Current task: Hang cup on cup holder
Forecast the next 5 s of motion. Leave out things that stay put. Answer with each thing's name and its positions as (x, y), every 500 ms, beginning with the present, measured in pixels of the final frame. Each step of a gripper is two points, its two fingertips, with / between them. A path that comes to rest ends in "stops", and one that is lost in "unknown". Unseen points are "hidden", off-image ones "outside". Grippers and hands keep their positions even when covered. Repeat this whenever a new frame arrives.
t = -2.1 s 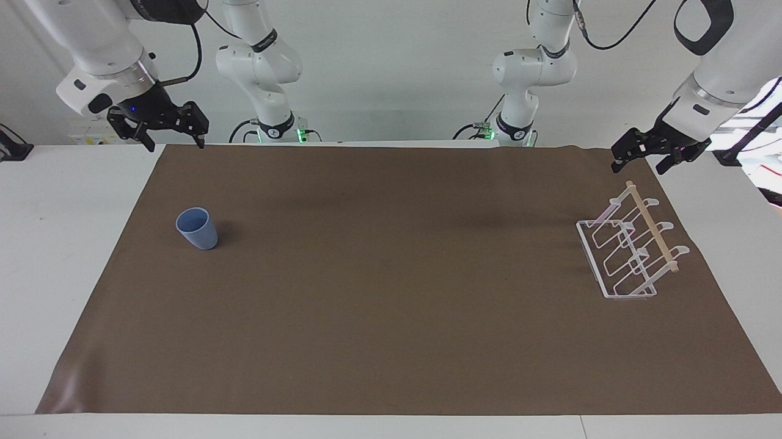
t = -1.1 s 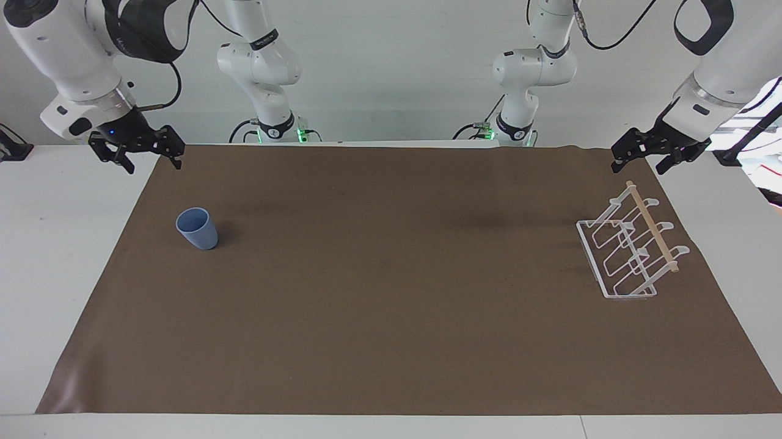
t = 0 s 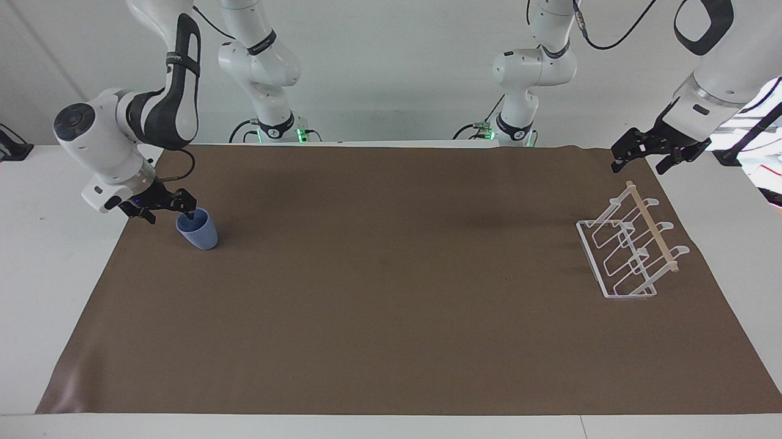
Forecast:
blue cup: (198, 228) (198, 228) (198, 228) (199, 227) (239, 211) (342, 193) (444, 172) (459, 164) (462, 161) (462, 162) (475, 168)
robot's left gripper: (617, 168)/(659, 169) (617, 168)/(659, 169) (615, 167)/(656, 168) (613, 165)/(653, 164) (610, 173)/(642, 160) (553, 194)/(563, 167) (512, 194)/(510, 165) (479, 183)/(481, 152) (464, 177)/(468, 147) (462, 179)/(465, 154) (474, 184)/(475, 158)
robot's right gripper: (156, 221)/(191, 217) (162, 228)/(194, 223) (170, 229)/(196, 225) (184, 228)/(186, 228) (225, 215)/(227, 214) (334, 196)/(335, 195) (435, 173)/(436, 172) (450, 163)/(450, 163) (450, 163)/(450, 163) (449, 164)/(450, 164) (448, 169)/(458, 166)

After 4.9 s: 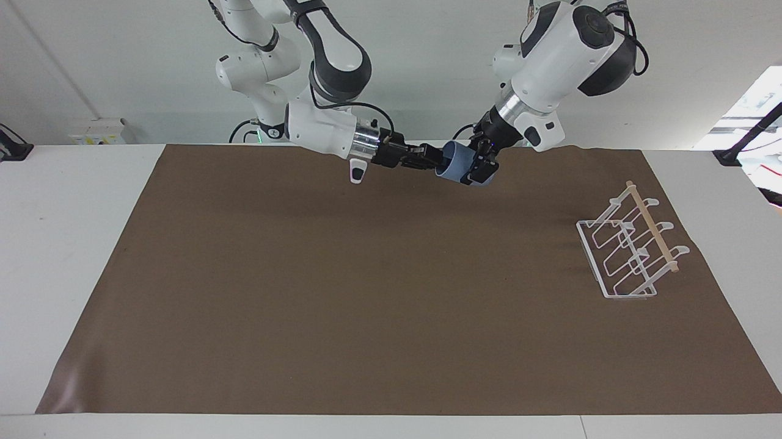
blue cup: (464, 163) (508, 181) (593, 207) (648, 238) (658, 235) (655, 238) (640, 254) (631, 262) stops
robot's left gripper: (467, 181)/(469, 156) (511, 197)/(510, 172) (594, 220)/(595, 192) (647, 256)/(646, 224) (663, 252)/(657, 221) (662, 254)/(654, 224) (652, 266)/(646, 234) (657, 269)/(648, 233) (686, 233)/(678, 194) (680, 225)/(694, 190) (633, 202)/(665, 185)
robot's right gripper: (450, 168)/(456, 166) (394, 188)/(413, 180) (267, 207)/(298, 202) (172, 196)/(212, 195) (148, 172)/(194, 171) (145, 156)/(193, 155) (149, 162)/(196, 160) (144, 164)/(190, 161) (145, 164)/(191, 161) (156, 163)/(202, 161) (157, 161)/(203, 160)

